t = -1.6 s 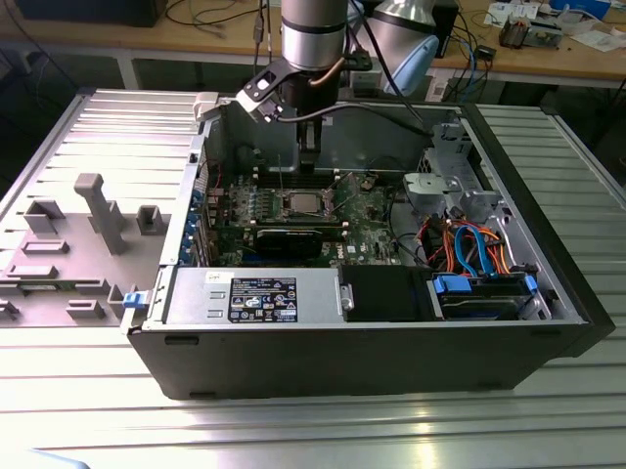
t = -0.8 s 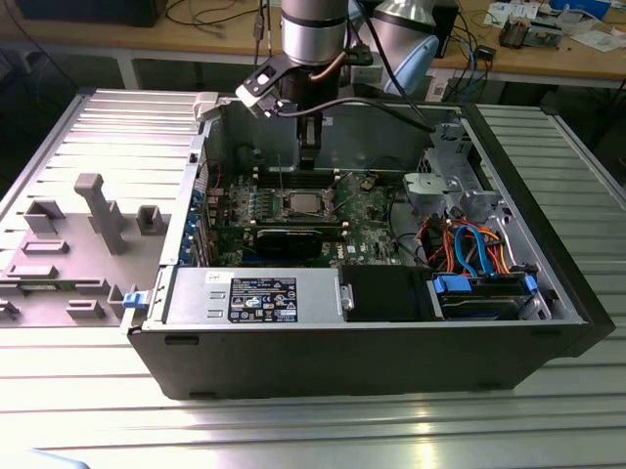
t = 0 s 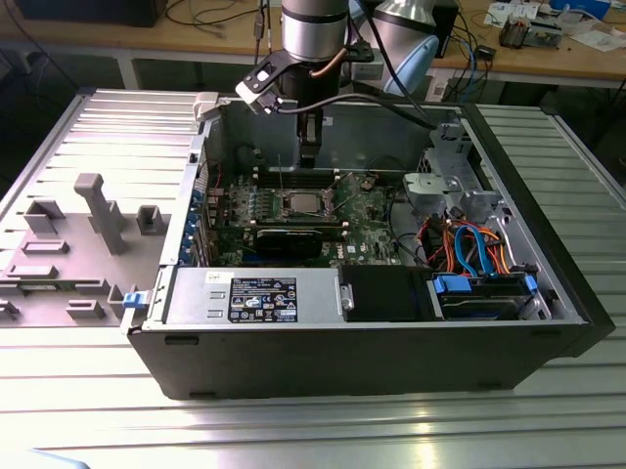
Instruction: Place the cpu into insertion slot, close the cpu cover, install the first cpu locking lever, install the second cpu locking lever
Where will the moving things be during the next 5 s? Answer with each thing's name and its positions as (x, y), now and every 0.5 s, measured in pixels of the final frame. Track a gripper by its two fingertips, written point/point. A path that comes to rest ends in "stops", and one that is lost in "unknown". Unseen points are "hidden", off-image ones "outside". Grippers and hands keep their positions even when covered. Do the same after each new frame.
gripper: (307, 166)/(306, 166) (307, 166)/(307, 166) (308, 166)/(308, 166) (308, 166)/(308, 166) (308, 166)/(308, 166) (309, 164)/(309, 164) (309, 162)/(309, 161) (309, 158)/(309, 158) (312, 158)/(312, 158) (317, 158)/(317, 158) (321, 158)/(321, 158)

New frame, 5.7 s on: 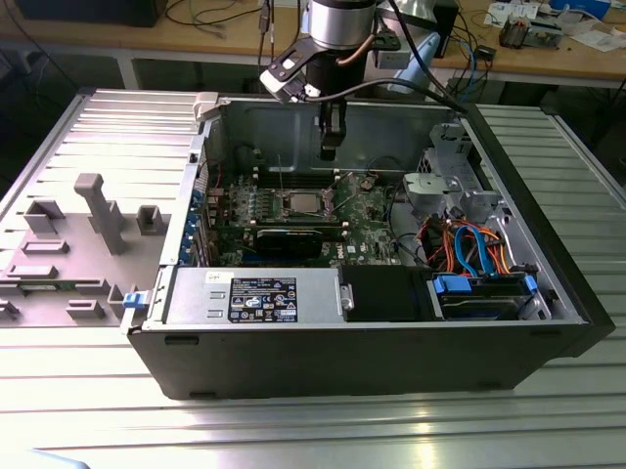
gripper: (326, 159)/(326, 158) (329, 159)/(329, 158) (330, 159)/(330, 158) (331, 159)/(331, 159) (331, 159)/(331, 159) (336, 159)/(336, 159) (337, 159)/(337, 159) (348, 161)/(348, 160) (355, 165)/(355, 165) (361, 167)/(361, 167) (368, 172)/(368, 172)

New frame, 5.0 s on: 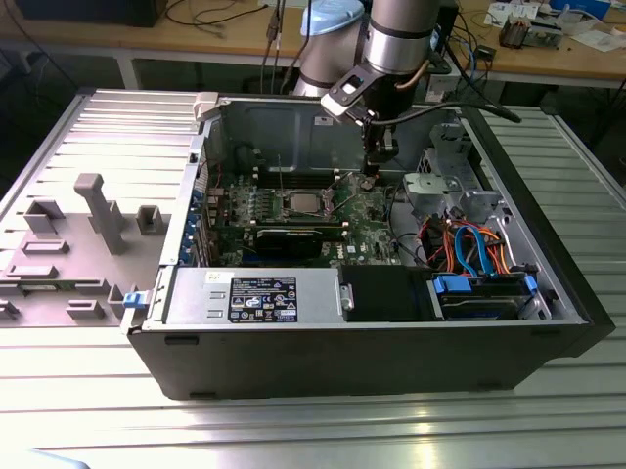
gripper: (368, 172)/(368, 172) (368, 177)/(368, 177) (365, 183)/(365, 183) (363, 183)/(363, 183) (363, 183)/(363, 183) (362, 183)/(362, 183) (359, 183)/(359, 183) stops

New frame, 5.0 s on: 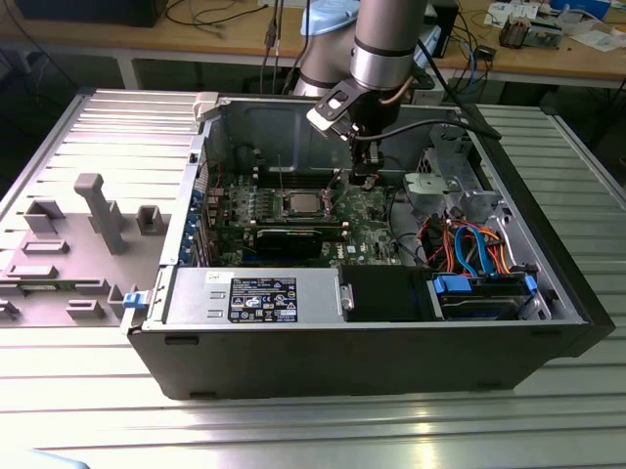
metal CPU socket cover: (336, 190) (335, 189) (334, 189) (333, 189) (332, 189) (330, 188) (329, 188) (328, 188) (327, 188) (320, 192) (314, 196)
gripper: (357, 183)/(357, 183) (355, 183)/(355, 182) (354, 183)/(354, 182) (348, 183)/(348, 182) (347, 183)/(347, 182) (345, 183)/(345, 182) (343, 183)/(343, 182) (340, 183)/(340, 182) (338, 183)/(338, 182) (335, 183)/(335, 182) (332, 183)/(332, 182)

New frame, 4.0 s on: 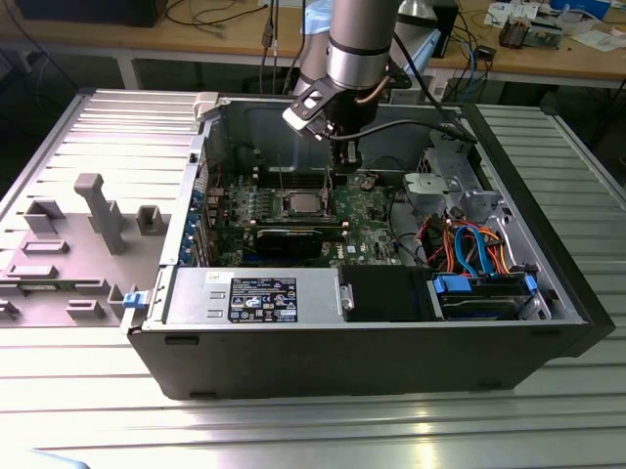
metal CPU socket cover: (327, 188) (320, 192) (314, 196) (308, 201) stops
gripper: (338, 183)/(338, 182) (335, 183)/(335, 182) (332, 183)/(332, 182) (328, 183)/(328, 182) (326, 183)/(326, 182) (325, 183)/(325, 182) (321, 183)/(321, 183) (313, 186)/(313, 186) (303, 188)/(303, 188) stops

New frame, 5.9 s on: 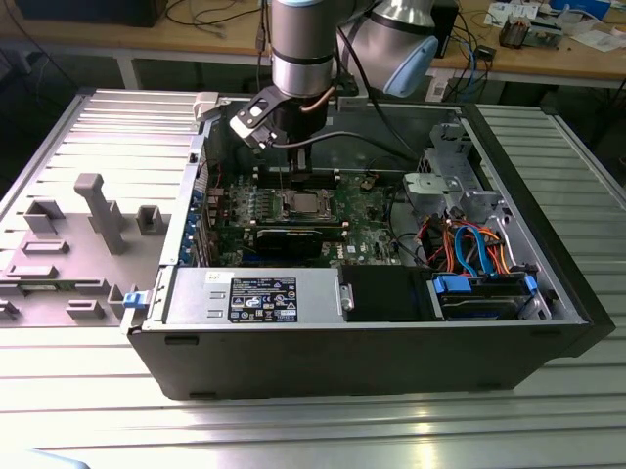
gripper: (296, 188)/(296, 188) (295, 191)/(295, 191) (294, 196)/(294, 195) (294, 199)/(294, 199) (293, 201)/(293, 201) stops

